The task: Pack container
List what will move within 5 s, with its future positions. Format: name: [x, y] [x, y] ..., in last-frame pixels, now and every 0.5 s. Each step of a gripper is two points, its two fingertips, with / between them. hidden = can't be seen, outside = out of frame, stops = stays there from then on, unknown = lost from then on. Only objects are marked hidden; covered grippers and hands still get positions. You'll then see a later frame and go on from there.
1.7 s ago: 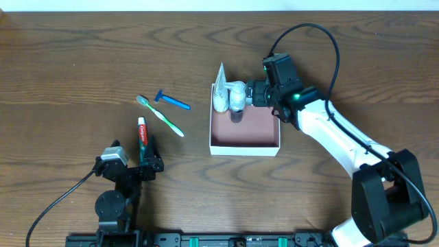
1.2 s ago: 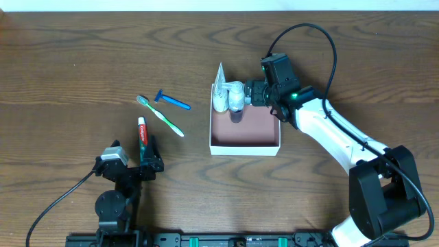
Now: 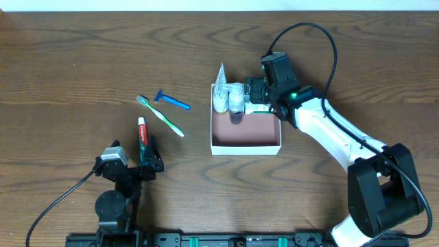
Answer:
robot's left gripper: [118, 142]/[151, 137] [118, 142]/[151, 137] [118, 142]/[151, 137] [118, 142]/[151, 137] [121, 142]/[153, 138] [119, 135]/[152, 125] [131, 131]/[162, 126] [127, 139]/[158, 134] [135, 140]/[150, 137] [140, 136]/[145, 135] [147, 136]/[151, 135]
robot's right gripper: [246, 85]/[272, 87] [247, 80]/[273, 82] [286, 73]/[319, 82] [344, 84]/[375, 103] [348, 99]/[379, 119] stops

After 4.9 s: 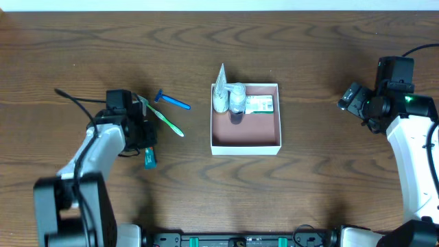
Colgate toothpaste tube: [147, 143] [168, 131] [210, 142] hidden hidden hidden hidden [252, 143] stops
robot's left gripper: [147, 139]/[150, 139] [169, 120]/[173, 121] [215, 133]/[218, 136] [248, 127]/[249, 129] [248, 133]/[248, 134] [255, 115]/[254, 147] [250, 94]/[270, 130] [139, 102]/[181, 104] [154, 112]/[189, 113] [140, 126]/[170, 111] [146, 128]/[172, 111]

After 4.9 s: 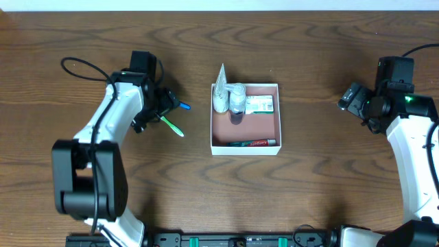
green and white toothbrush: [160, 115] [159, 117] [158, 119] [156, 121] [155, 122] [166, 110] [199, 81] [218, 98] [237, 114] [244, 121] [244, 121]
robot's left gripper: [145, 125]/[171, 108] [146, 129]/[168, 112] [152, 124]/[164, 114] [150, 128]/[159, 122] [153, 125]/[154, 124] [157, 110]/[159, 109] [205, 83]/[207, 83] [242, 101]/[243, 102] [247, 117]/[247, 118] [252, 124]/[253, 127] [230, 94]/[256, 130]

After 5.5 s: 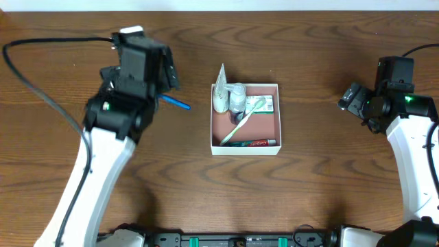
blue disposable razor: [172, 101] [172, 101] [172, 101] [172, 101] [172, 103] [171, 107] [170, 110] [168, 113] [181, 103] stops
robot's left gripper: [121, 70]/[162, 62] [144, 93]/[173, 77] [161, 104]/[177, 78] [164, 112]/[175, 87] [163, 111]/[172, 89] [159, 125]/[172, 106] [158, 121]/[171, 106] [164, 113]/[168, 110] [181, 102]/[184, 99] [171, 88]/[174, 85] [178, 96]/[183, 92]

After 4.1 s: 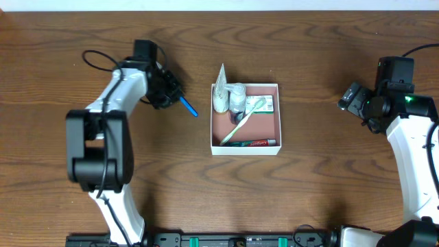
blue disposable razor: [184, 102] [184, 102] [184, 102] [185, 98] [188, 94] [189, 91] [190, 90] [190, 90] [187, 92] [183, 97] [178, 91]
robot's left gripper: [179, 98]/[182, 95] [172, 92]/[176, 89] [177, 98]/[182, 95] [179, 101]/[184, 98] [180, 96]/[186, 93] [179, 95]/[188, 89] [180, 92]/[189, 85] [181, 92]/[190, 86] [183, 92]/[187, 89] [181, 99]/[184, 98] [173, 86]/[177, 84]

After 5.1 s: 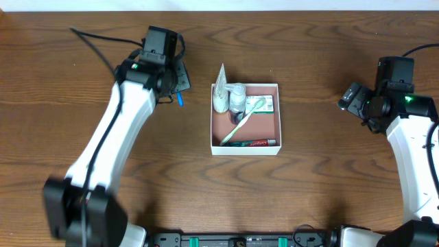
blue disposable razor: [177, 86] [213, 108] [249, 129] hidden [255, 130] stops
robot's left gripper: [173, 82]/[176, 81] [220, 93]/[224, 95] [252, 110]/[255, 114] [256, 113]/[258, 117] [234, 104]/[243, 115] [143, 109]/[187, 136] [118, 144]/[158, 172] [134, 140]/[178, 156] [129, 125]/[170, 125] [124, 122]/[163, 126] [126, 129]/[164, 133]

